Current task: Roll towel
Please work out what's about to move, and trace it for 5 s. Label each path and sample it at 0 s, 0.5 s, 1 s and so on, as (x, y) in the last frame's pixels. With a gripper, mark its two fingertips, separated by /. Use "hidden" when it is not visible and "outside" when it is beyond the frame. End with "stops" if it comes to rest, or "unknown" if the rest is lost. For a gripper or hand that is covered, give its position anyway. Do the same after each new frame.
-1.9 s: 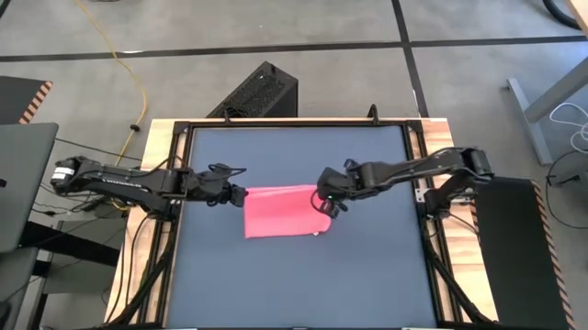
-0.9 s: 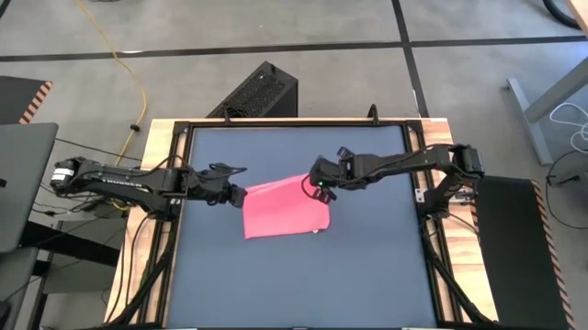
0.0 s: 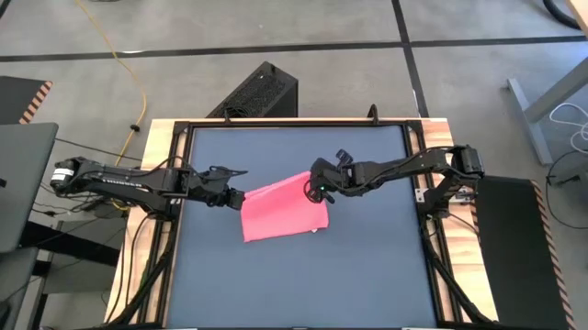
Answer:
robot's left gripper: (245, 200)/(245, 200) (245, 199)/(245, 199) (241, 199)/(243, 200) (240, 199)/(243, 200) (241, 198)/(243, 199) (243, 198)/(245, 200) (258, 198)/(259, 202) (263, 192)/(262, 195) (267, 192)/(266, 195) (272, 189)/(271, 192) (269, 186)/(269, 188)
robot's right gripper: (321, 169)/(321, 168) (323, 170)/(323, 169) (320, 167)/(325, 163) (323, 160)/(333, 155) (329, 155)/(338, 150) (323, 186)/(330, 178) (331, 189)/(338, 181) stops

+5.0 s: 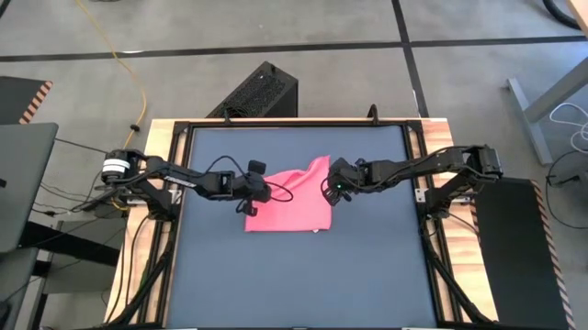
robot's left gripper: (269, 186)/(269, 188) (269, 187)/(269, 187) (267, 187)/(266, 193) (266, 179)/(264, 187) (269, 179)/(268, 188) (268, 184)/(268, 185) (271, 178)/(271, 178) (272, 170)/(272, 170) (264, 168)/(264, 168) (263, 162)/(263, 162) (259, 167)/(259, 167)
robot's right gripper: (330, 185)/(339, 178) (330, 185)/(339, 178) (330, 185)/(339, 178) (330, 185)/(339, 178) (330, 185)/(339, 178) (331, 184)/(339, 177) (331, 184)/(339, 177) (331, 176)/(341, 171) (329, 166)/(338, 164) (329, 167)/(337, 167) (332, 158)/(340, 158)

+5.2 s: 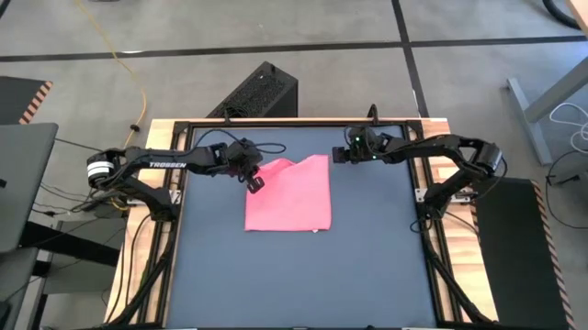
robot's right gripper: (332, 157)/(340, 157) (327, 162)/(335, 164) (317, 164)/(324, 166) (320, 164)/(321, 164) (320, 159)/(325, 161) (321, 156)/(329, 158) (316, 163)/(323, 164) (313, 168)/(320, 169) (315, 171)/(317, 172) (317, 171)/(317, 171) (319, 164)/(319, 164)

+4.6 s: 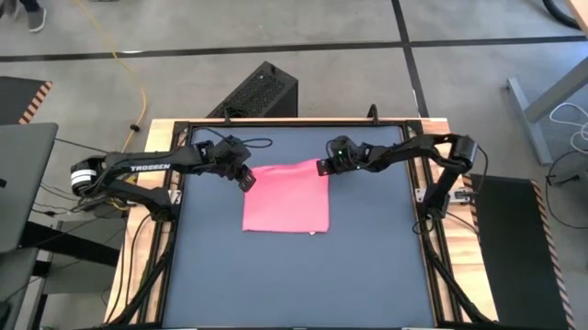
robot's right gripper: (321, 169)/(321, 169) (317, 165)/(317, 165) (316, 179)/(316, 178) (318, 164)/(318, 163) (318, 161)/(319, 160) (318, 160)/(318, 160) (321, 159)/(323, 157) (319, 154)/(323, 153) (316, 163)/(319, 162) (315, 156)/(318, 157) (307, 155)/(310, 156)

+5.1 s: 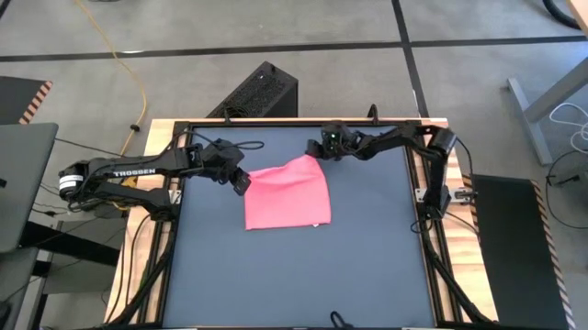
robot's left gripper: (249, 175)/(249, 175) (248, 176)/(248, 176) (248, 176)/(248, 176) (248, 176)/(248, 176) (248, 176)/(248, 176) (248, 176)/(248, 176) (248, 177)/(248, 177) (248, 174)/(248, 174) (246, 169)/(246, 169) (236, 165)/(236, 165) (243, 168)/(243, 168)

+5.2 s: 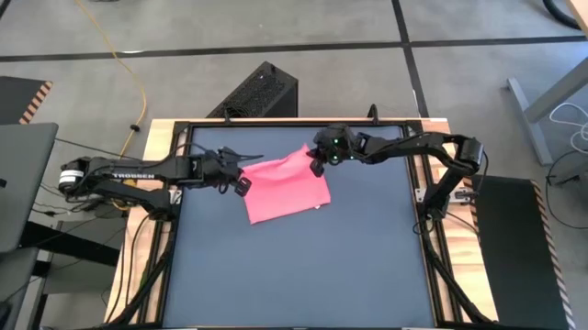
robot's left gripper: (243, 170)/(243, 170) (246, 178)/(246, 178) (245, 197)/(245, 197) (249, 207)/(249, 207) stops
robot's right gripper: (306, 155)/(306, 155) (306, 151)/(306, 151) (315, 166)/(315, 166) (322, 169)/(324, 168) (322, 169)/(328, 164) (313, 177)/(319, 174) (316, 167)/(322, 164) (318, 171)/(323, 168) (318, 172)/(323, 169) (316, 175)/(322, 172) (316, 176)/(320, 174)

